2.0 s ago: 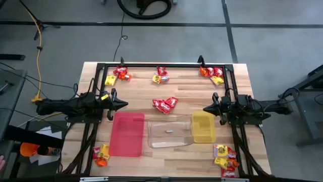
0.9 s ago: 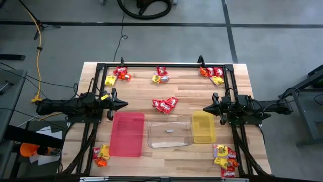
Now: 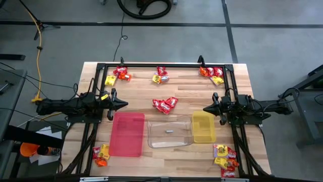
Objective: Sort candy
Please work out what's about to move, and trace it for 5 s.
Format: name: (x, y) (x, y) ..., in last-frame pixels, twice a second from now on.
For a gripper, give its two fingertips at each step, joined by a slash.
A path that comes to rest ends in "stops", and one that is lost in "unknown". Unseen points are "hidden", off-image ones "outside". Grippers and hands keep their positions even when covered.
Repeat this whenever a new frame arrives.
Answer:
red candy packet: (157, 104) (157, 104) (157, 104) (157, 104) (157, 104) (157, 104) (158, 102) (154, 87) (143, 97) (132, 115) (127, 125)
robot's left gripper: (128, 104)/(128, 104) (114, 82)/(114, 82) (136, 88)/(136, 88) (142, 94)/(145, 94) (151, 101)/(154, 101) (153, 102)/(155, 101) (157, 101)/(157, 101) (152, 82)/(152, 82) (136, 104)/(136, 104) (128, 115)/(128, 115) (124, 128)/(124, 128)

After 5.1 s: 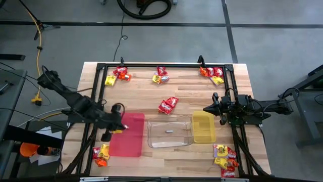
red candy packet: (126, 127) (131, 144) (131, 147) stops
red candy packet: (210, 72) (210, 72) (210, 72) (210, 72) (210, 72) (210, 72) (210, 72) (210, 72) (210, 72) (210, 72) (197, 67)
robot's left gripper: (125, 129)/(125, 129) (128, 129)/(127, 134) (142, 98)/(143, 105) (140, 95)/(140, 100) (140, 90)/(140, 96) (140, 90)/(141, 95) (137, 89)/(138, 94) (134, 88)/(134, 93) (134, 86)/(134, 91) stops
robot's right gripper: (203, 110)/(203, 110) (203, 110)/(203, 110) (203, 110)/(203, 110) (208, 96)/(208, 96) (216, 82)/(216, 82) (190, 86)/(190, 86) (199, 69)/(204, 67) (208, 71)/(214, 70) (208, 72)/(214, 71) (210, 71)/(210, 70) (203, 59)/(203, 59)

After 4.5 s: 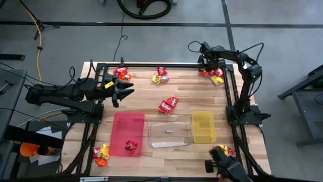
red candy packet: (210, 72) (197, 67) (185, 71) (177, 88) (176, 97) (174, 101) (158, 112) (143, 120) (136, 128) (135, 138) (134, 139)
robot's left gripper: (134, 85)/(134, 90) (134, 85)/(134, 90) (134, 84)/(134, 89) (133, 82)/(134, 87) (140, 86)/(141, 90) (141, 87)/(141, 92) (138, 87)/(138, 93) (138, 83)/(138, 89) stops
robot's right gripper: (210, 71)/(210, 70) (203, 59)/(203, 59) (180, 78)/(180, 78) (174, 92)/(174, 92) (180, 97)/(180, 97) (177, 99)/(177, 99) (162, 114)/(162, 114) (142, 122)/(142, 122) (136, 124)/(136, 123) (139, 123)/(138, 117) (167, 106)/(167, 100)

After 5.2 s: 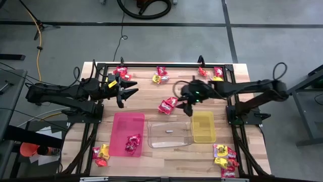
red candy packet: (131, 148) (131, 148) (131, 148) (131, 148) (131, 148) (132, 147) (135, 147) stops
robot's left gripper: (138, 83)/(139, 89) (143, 94)/(144, 99) (114, 118)/(116, 124) (98, 133)/(98, 139) (95, 140)/(96, 146) (105, 148)/(104, 154) (113, 146)/(112, 153) (99, 146)/(99, 153) (96, 146)/(95, 152) (96, 149)/(95, 155) (97, 150)/(96, 156)

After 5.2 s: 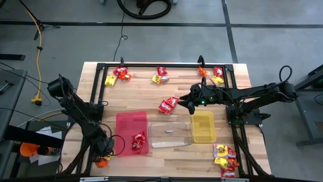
red candy packet: hidden hidden (99, 156) (98, 160) (129, 144) (140, 122) (139, 124) (138, 126) stops
yellow candy packet: (106, 153) hidden (112, 144) stops
robot's left gripper: (98, 149)/(97, 155) (96, 149)/(95, 155) (95, 154)/(95, 154) (98, 160)/(98, 160) (128, 143)/(128, 143) (139, 124)/(139, 124) (137, 125)/(137, 125) (134, 123)/(135, 128) (142, 96)/(144, 102) (144, 93)/(145, 100) (144, 94)/(145, 100)
robot's right gripper: (177, 103)/(179, 99) (177, 103)/(179, 99) (177, 103)/(179, 99) (177, 103)/(179, 99) (177, 103)/(179, 99) (176, 102)/(177, 98) (178, 96)/(179, 90) (184, 96)/(185, 90) (193, 119)/(193, 115) (222, 145)/(224, 140) (230, 155)/(232, 150)

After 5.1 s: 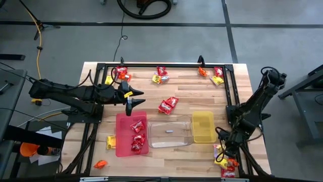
red candy packet: hidden hidden hidden hidden (189, 132) (159, 121) (138, 127) (129, 128) (127, 127) stops
robot's left gripper: (144, 94)/(145, 100) (144, 94)/(145, 100) (143, 93)/(145, 99) (143, 91)/(145, 98) (144, 91)/(145, 97) (143, 88)/(145, 95) (143, 87)/(145, 93) (134, 82)/(136, 88) (129, 79)/(131, 85) (130, 81)/(133, 87) (134, 83)/(137, 89)
robot's right gripper: (231, 154)/(233, 149) (230, 156)/(232, 150) (231, 155)/(231, 154) (235, 149)/(235, 148) (190, 132)/(190, 132) (159, 121)/(159, 121) (134, 129)/(134, 129) (131, 131)/(131, 125) (153, 120)/(152, 111) (175, 111)/(176, 103) (174, 99)/(180, 97)

